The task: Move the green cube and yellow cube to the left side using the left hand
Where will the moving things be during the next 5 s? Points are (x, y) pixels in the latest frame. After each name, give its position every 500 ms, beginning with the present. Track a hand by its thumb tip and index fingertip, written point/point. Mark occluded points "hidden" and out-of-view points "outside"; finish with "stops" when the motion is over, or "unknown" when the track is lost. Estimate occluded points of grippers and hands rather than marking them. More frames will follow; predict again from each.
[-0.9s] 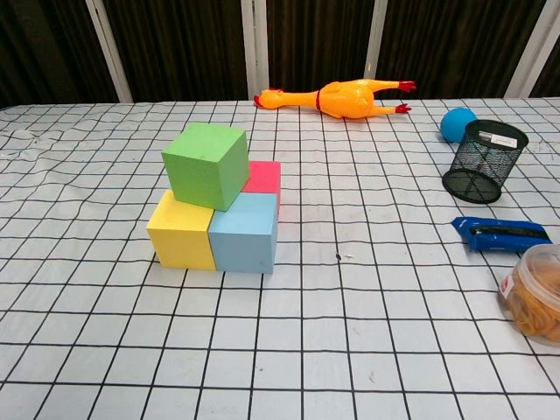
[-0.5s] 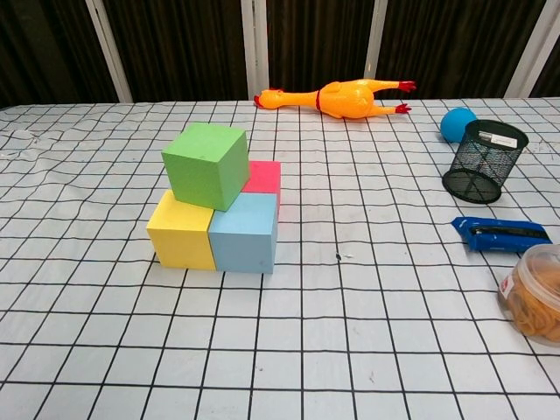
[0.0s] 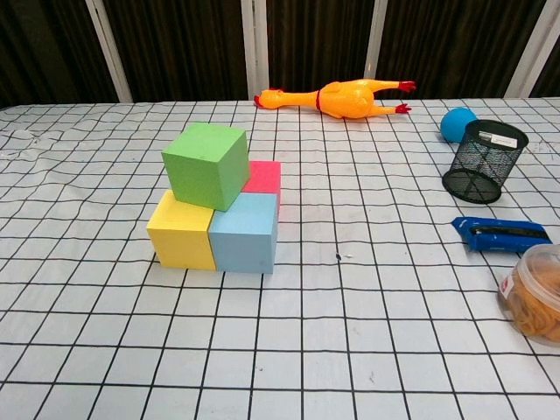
green cube: (207, 166) (207, 166) (207, 166) (207, 166) (207, 166) (209, 165) (202, 155) (132, 107) (91, 108) (106, 144) (117, 157)
left robot hand: outside outside (96, 158)/(159, 84) (138, 169)/(197, 93) (178, 180)/(234, 104) (183, 174)/(229, 114) (178, 163)/(215, 110) (110, 119)/(138, 64) (73, 120)/(89, 68) (95, 136)/(109, 65) (73, 165)/(118, 80)

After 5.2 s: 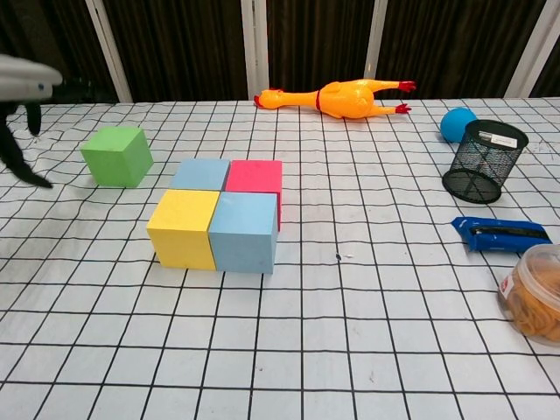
yellow cube: (185, 229) (185, 229) (185, 229) (186, 228) (198, 221) (238, 210) (194, 160) (144, 89) (107, 141) (59, 232) (66, 234)
light blue cube: (244, 232) (244, 232) (244, 232) (245, 232) (260, 232) (314, 236) (321, 235) stops
light blue cube: (201, 192) (201, 192) (225, 191) (244, 190) (250, 189) (270, 181) (248, 161) (244, 157) stops
red cube: (255, 194) (255, 194) (277, 193) (297, 192) (303, 192) (326, 192) stops
left robot hand: (49, 186)/(114, 99) (80, 256)/(146, 178) (138, 260)/(194, 179) (164, 248)/(214, 176) (178, 241)/(222, 177) (217, 232)/(256, 168) (175, 182)/(213, 123) (131, 117)/(149, 38) (86, 167)/(117, 81) (24, 245)/(87, 166) outside

